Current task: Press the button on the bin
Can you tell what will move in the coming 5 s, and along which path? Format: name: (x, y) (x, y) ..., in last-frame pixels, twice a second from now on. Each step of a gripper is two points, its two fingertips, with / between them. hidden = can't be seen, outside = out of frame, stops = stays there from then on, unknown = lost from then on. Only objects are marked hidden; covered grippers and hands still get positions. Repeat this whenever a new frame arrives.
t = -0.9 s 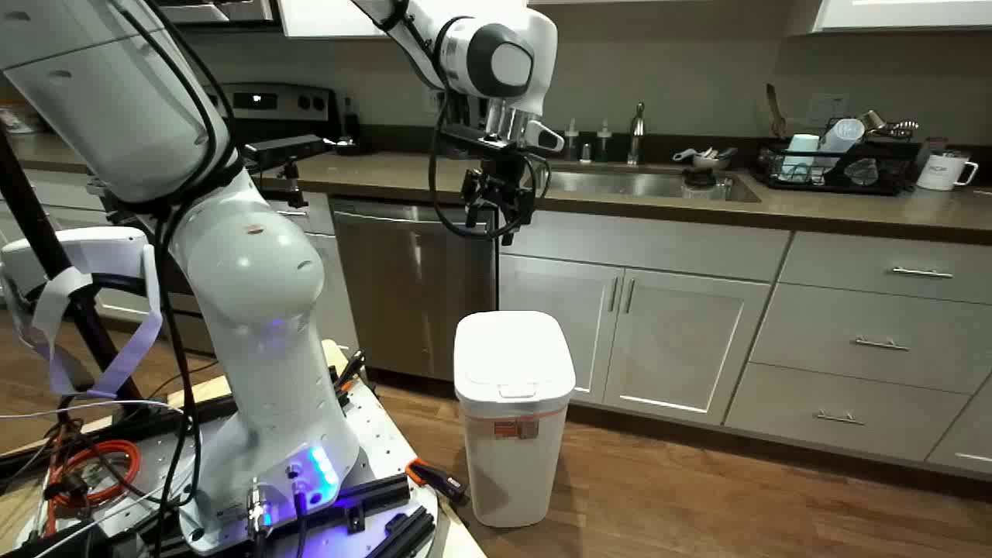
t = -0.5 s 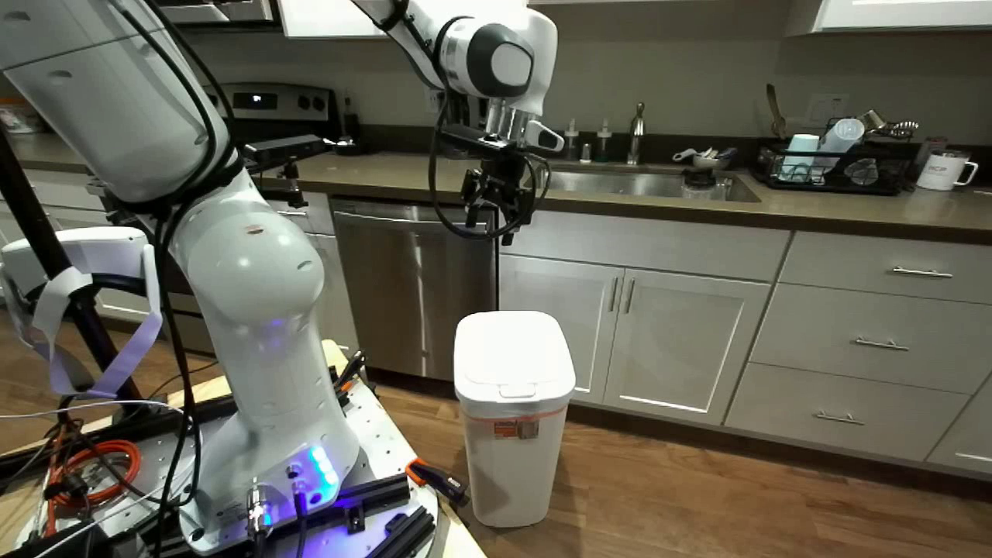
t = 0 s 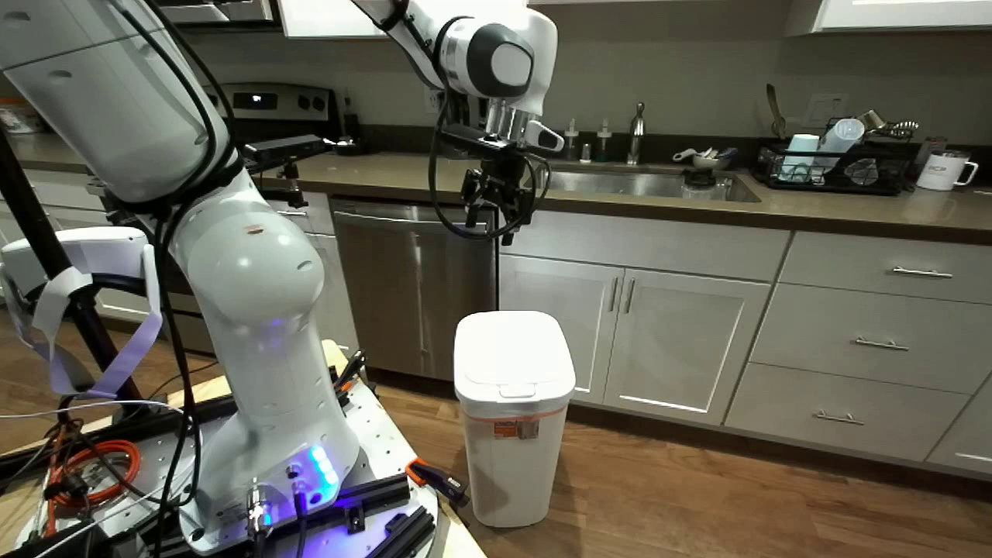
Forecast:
black two-finger robot gripper: (470, 228)/(507, 243) (470, 228)/(507, 244) (473, 233)/(510, 248) (487, 254)/(523, 269) (505, 290)/(539, 305) (522, 322)/(551, 337) (535, 343)/(552, 353) (531, 363)/(545, 371) (521, 367)/(532, 372) (512, 376)/(516, 378) (506, 382)/(510, 384)

